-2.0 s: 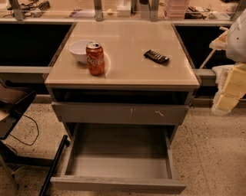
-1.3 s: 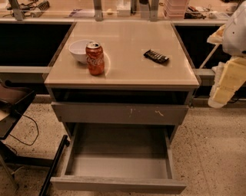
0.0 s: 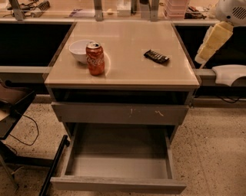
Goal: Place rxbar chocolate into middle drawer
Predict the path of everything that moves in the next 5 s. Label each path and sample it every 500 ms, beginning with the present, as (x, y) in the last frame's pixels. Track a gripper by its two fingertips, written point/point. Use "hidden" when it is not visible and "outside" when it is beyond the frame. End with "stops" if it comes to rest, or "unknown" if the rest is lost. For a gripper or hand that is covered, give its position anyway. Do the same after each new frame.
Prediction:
black rxbar chocolate bar: (156, 57) (157, 57) (157, 57) (156, 57) (156, 57) (156, 57) (156, 57) (156, 57) (156, 57) (155, 61) (154, 62)
robot gripper with yellow fingers: (199, 61)/(203, 16) (190, 51)/(195, 12) (178, 44)/(183, 9) (168, 42)/(173, 11) (165, 48)/(169, 20) (161, 57)/(165, 32) (156, 72)/(160, 50) (156, 72)/(160, 50) (155, 71)/(160, 51) (154, 68)/(157, 58) (154, 67)/(156, 60)

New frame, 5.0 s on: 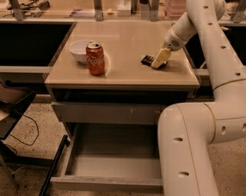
black rxbar chocolate bar: (154, 62) (170, 52) (188, 65) (193, 62) (197, 53) (203, 42) (208, 30) (209, 34) (224, 33) (213, 35) (213, 47)
robot gripper with yellow fingers: (154, 67)/(156, 60) (169, 57)/(171, 50) (186, 70)/(188, 64) (190, 67)/(192, 60) (194, 58)/(196, 52) (197, 47)/(199, 40) (200, 36)/(202, 29) (202, 40)/(204, 33) (216, 39)/(218, 31) (206, 41)/(208, 34) (206, 52)/(208, 45)

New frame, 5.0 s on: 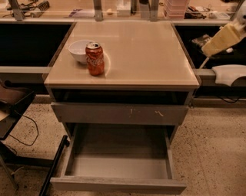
black rxbar chocolate bar: (213, 47) (218, 78) (218, 95) (209, 110) (190, 141) (184, 145) (181, 144) (177, 139) (174, 134) (167, 131) (162, 136)
robot gripper with yellow fingers: (206, 52)/(208, 45) (212, 86)/(213, 77) (213, 102)/(214, 93) (202, 116)/(204, 108) (181, 147)/(184, 140) (175, 151)/(177, 143) (172, 149)/(174, 142) (170, 143)/(171, 137) (167, 137)/(169, 132) (161, 135)/(163, 130) (156, 140)/(157, 135)

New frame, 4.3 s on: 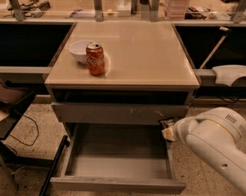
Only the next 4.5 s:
black rxbar chocolate bar: (169, 130) (164, 135) (158, 139) (154, 144) (151, 147) (149, 151) (147, 155) (147, 155) (149, 156) (149, 157)
robot gripper with yellow fingers: (163, 134)/(165, 129) (158, 138)/(159, 133) (153, 142)/(154, 138) (148, 147)/(150, 142) (146, 150)/(148, 146) (144, 154)/(146, 150) (143, 158)/(144, 154) (143, 158)/(144, 154) (145, 157)/(145, 150) (139, 160)/(144, 146)

